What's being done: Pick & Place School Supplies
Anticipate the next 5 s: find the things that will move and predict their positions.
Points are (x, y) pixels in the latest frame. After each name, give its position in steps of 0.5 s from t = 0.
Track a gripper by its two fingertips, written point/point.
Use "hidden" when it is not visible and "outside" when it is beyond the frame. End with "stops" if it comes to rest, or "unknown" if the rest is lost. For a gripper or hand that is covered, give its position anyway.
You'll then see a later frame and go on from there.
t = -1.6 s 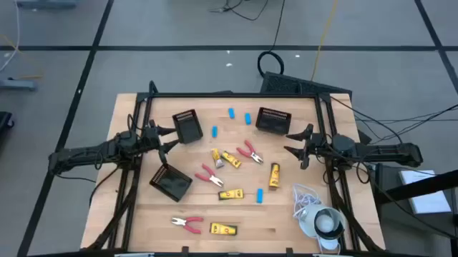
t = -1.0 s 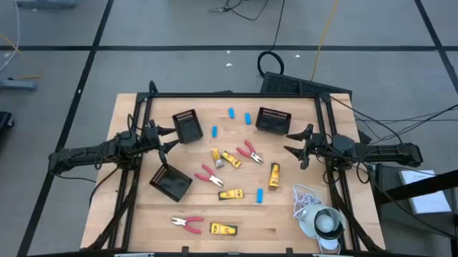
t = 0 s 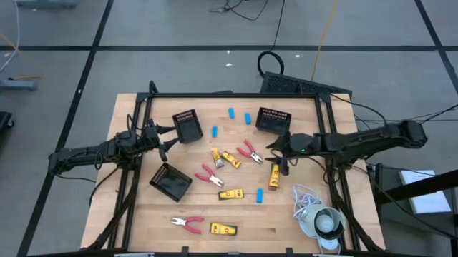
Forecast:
robot's right gripper: (265, 160)/(265, 150) (255, 169)/(256, 159) (251, 159)/(253, 150) (251, 157)/(253, 148) (248, 152)/(251, 144) (246, 153)/(249, 145) (247, 150)/(247, 149) (246, 154)/(246, 153) (244, 156)/(246, 149) (247, 151)/(251, 142) (246, 156)/(248, 148)

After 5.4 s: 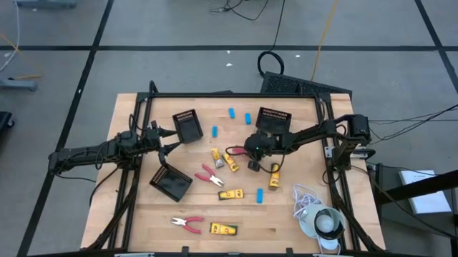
pink-handled pliers: (245, 152) (239, 151) (259, 124) (274, 121) (271, 119) (269, 117) stops
robot's left gripper: (179, 133)/(182, 143) (179, 133)/(182, 143) (180, 134)/(182, 144) (180, 134)/(182, 144) (179, 134)/(182, 144) (179, 134)/(182, 144) (179, 134)/(182, 144) (179, 134)/(182, 144) (181, 137)/(182, 147) (185, 162)/(183, 172) (189, 188)/(188, 200)
robot's right gripper: (247, 153)/(247, 152) (240, 150)/(240, 148) (263, 123)/(263, 121) (277, 126)/(278, 124) (273, 125)/(274, 123) (268, 125)/(272, 117) (268, 119)/(274, 110) (270, 115)/(276, 106) (256, 132)/(259, 124) (247, 165)/(247, 154) (250, 174)/(251, 163)

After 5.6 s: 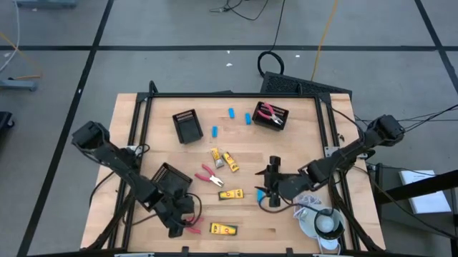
pink-handled pliers: (188, 224) (188, 224) (188, 224) (188, 226) (188, 226) (198, 222) (218, 196) (232, 173) (235, 167) stops
black slotted basket: (171, 182) (171, 181) (173, 183) (181, 183) stops
robot's left gripper: (193, 214)/(192, 226) (195, 212)/(196, 224) (197, 215)/(197, 226) (198, 220)/(198, 229) (197, 222)/(197, 224) (209, 214)/(209, 216) (232, 180)/(231, 182) (242, 162)/(242, 164) (244, 159)/(244, 161) stops
robot's right gripper: (255, 187)/(256, 175) (257, 191)/(257, 179) (256, 192)/(256, 181) (256, 191)/(256, 180) (256, 191)/(256, 180) (256, 191)/(257, 180) (254, 185)/(254, 174) (247, 171)/(248, 160) (244, 168)/(246, 157) (245, 165)/(245, 161) (245, 169)/(246, 162)

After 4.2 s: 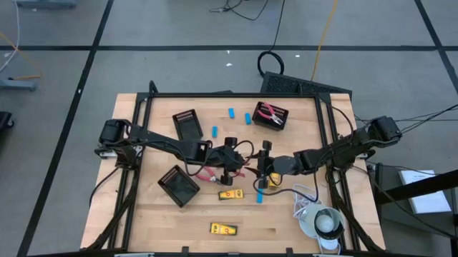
pink-handled pliers: (235, 167) (236, 167) (236, 166) (237, 166) (237, 165) (242, 157) (258, 133) (270, 117) stops
robot's left gripper: (245, 160)/(244, 162) (246, 160)/(245, 162) (246, 160)/(246, 162) (246, 160)/(246, 162) (246, 157)/(246, 160) (240, 145)/(240, 154) (234, 146)/(233, 154) (231, 142)/(231, 151) (225, 139)/(225, 148) (224, 139)/(224, 148) (210, 155)/(209, 163)
robot's right gripper: (244, 167)/(245, 158) (245, 165)/(245, 164) (245, 169)/(246, 161) (246, 164)/(246, 163) (248, 161)/(248, 160) (250, 156)/(250, 155) (268, 127)/(268, 127) (281, 118)/(281, 117) (282, 116)/(282, 116) (276, 115)/(282, 109) (261, 145)/(263, 135)

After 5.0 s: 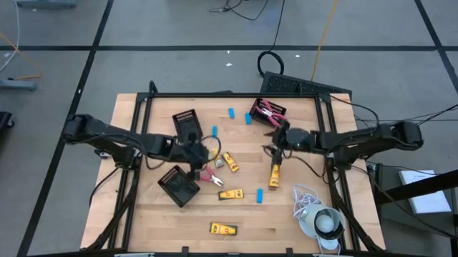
pink-handled pliers: (210, 176) (210, 176) (210, 176) (210, 176) hidden hidden hidden hidden hidden hidden (245, 131)
robot's left gripper: (210, 155)/(209, 163) (211, 172)/(209, 181) (206, 172)/(205, 184) (214, 176)/(212, 188) (216, 175)/(213, 186) (217, 173)/(215, 184) (218, 177)/(217, 182) (217, 177)/(216, 181) (227, 165)/(226, 169) (240, 146)/(240, 150) (250, 134)/(250, 138)
robot's right gripper: (261, 145)/(263, 135) (260, 155)/(262, 144) (261, 155)/(262, 145) (261, 154)/(263, 144) (261, 154)/(263, 144) (261, 154)/(263, 144) (261, 155)/(263, 144) (261, 155)/(263, 144) (260, 158)/(261, 147) (257, 154)/(258, 143) (255, 146)/(256, 135)

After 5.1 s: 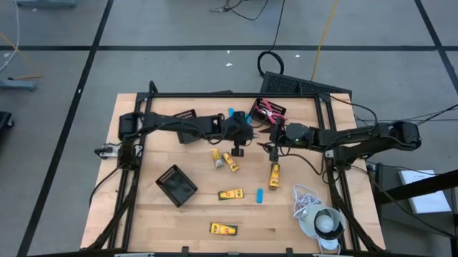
pink-handled pliers: (245, 131) (247, 132) (249, 133) (251, 133) hidden (251, 126) (252, 127) stops
robot's left gripper: (251, 131)/(251, 135) (254, 123)/(254, 127) (258, 132)/(258, 136) (258, 131)/(257, 135) (256, 121)/(256, 125) (257, 128)/(257, 132) (260, 130)/(259, 134) stops
robot's right gripper: (256, 142)/(259, 132) (270, 135)/(273, 125) (265, 138)/(268, 128) (263, 143)/(266, 132) (267, 152)/(267, 141) (267, 144)/(269, 133) (266, 141)/(268, 131) (268, 139)/(271, 128) (265, 140)/(268, 129) (262, 141)/(264, 130) (261, 136)/(263, 132)

